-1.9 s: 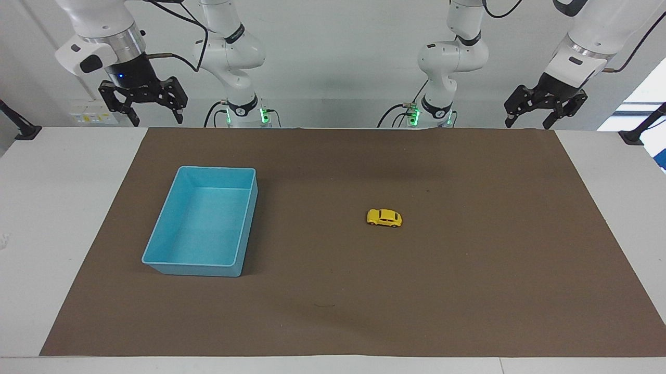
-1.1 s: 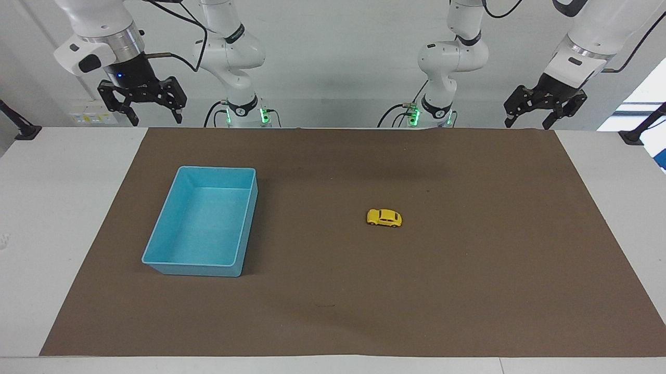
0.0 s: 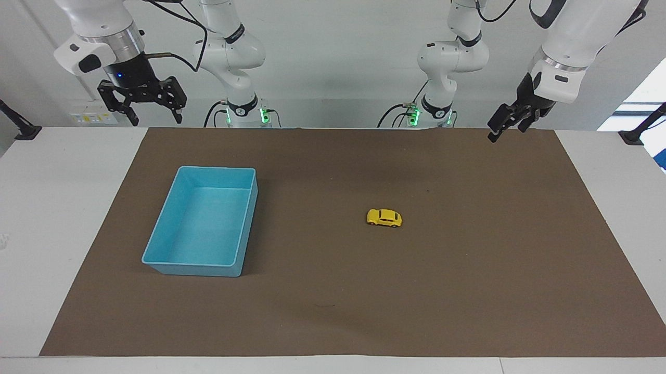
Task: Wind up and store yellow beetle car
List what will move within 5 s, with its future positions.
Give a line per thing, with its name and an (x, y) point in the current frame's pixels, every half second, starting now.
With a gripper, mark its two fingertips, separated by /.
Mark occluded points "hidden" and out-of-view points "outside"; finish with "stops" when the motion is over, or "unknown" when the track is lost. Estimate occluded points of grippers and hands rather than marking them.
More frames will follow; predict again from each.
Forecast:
robot's left gripper: (494, 139)/(522, 130) (493, 144)/(509, 127) (474, 162)/(480, 138) (470, 191)/(466, 165) (428, 223)/(424, 197) (398, 226)/(396, 200) (386, 226)/(385, 202) (385, 226)/(383, 203) (384, 222)/(383, 210) (386, 222)/(384, 211) (392, 223)/(390, 212)

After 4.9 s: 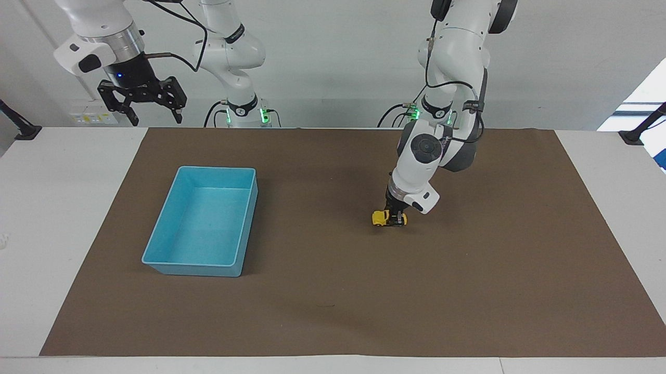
yellow toy beetle car: (389, 218) (403, 221) (418, 223) (422, 224) (393, 226) (320, 232) (272, 237) stops
robot's left gripper: (389, 223)/(387, 212) (404, 226)/(401, 214) (420, 228)/(416, 217) (428, 229)/(424, 217) (437, 238)/(428, 212) (438, 237)/(429, 212) (440, 239)/(430, 213) (444, 241)/(435, 215) (463, 241)/(456, 215) (481, 234)/(481, 210) (493, 212)/(504, 192)

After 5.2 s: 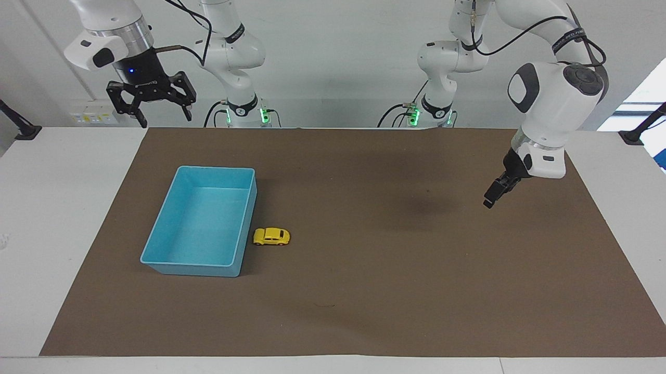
robot's left gripper: (489, 204)/(507, 189) (485, 184)/(515, 180) (497, 158)/(529, 156) (500, 134)/(535, 133) (500, 134)/(535, 133) (492, 132)/(527, 131) (495, 131)/(530, 130) (499, 131)/(533, 131) (507, 134)/(542, 132) stops
robot's right gripper: (147, 125)/(188, 119) (158, 134)/(197, 118) (187, 158)/(213, 133) (205, 178)/(221, 149) (228, 204)/(239, 174) (243, 224)/(252, 196) (263, 240)/(269, 213) (270, 241)/(274, 215) (269, 244)/(273, 219) (269, 241)/(270, 226) (270, 241)/(271, 229)

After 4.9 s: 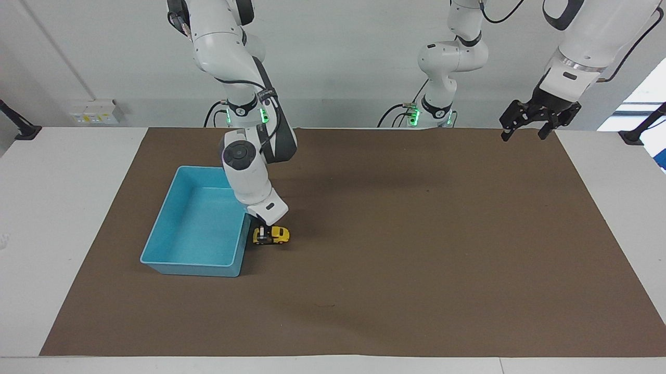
yellow toy beetle car: (272, 236) (275, 231) (256, 212) (214, 200) (210, 201) (206, 209) (206, 216) stops
robot's right gripper: (269, 241)/(270, 229) (273, 237)/(274, 225) (254, 216)/(257, 203) (210, 206)/(213, 192) (208, 206)/(211, 194) (201, 213)/(204, 201) (205, 222)/(207, 210) (204, 226)/(207, 207) (204, 227)/(209, 203) (212, 227)/(217, 202) (212, 224)/(218, 198)

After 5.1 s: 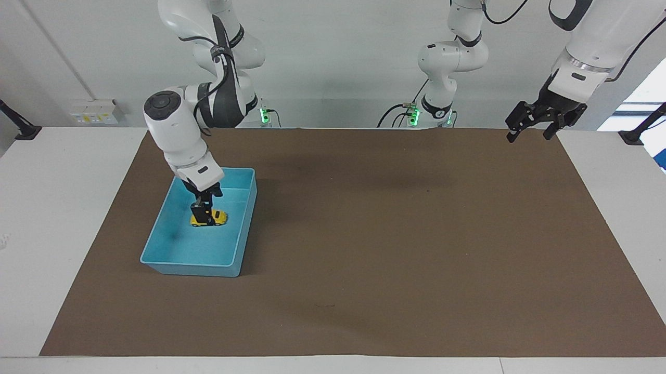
robot's right gripper: (211, 222)/(218, 197) (187, 201)/(202, 174) (173, 188)/(197, 164) (162, 166)/(194, 146) (159, 149)/(196, 137) (160, 132)/(199, 127) (157, 122)/(197, 121) (158, 119)/(196, 120) (159, 118)/(197, 120) (159, 116)/(197, 118) (160, 111)/(198, 113)

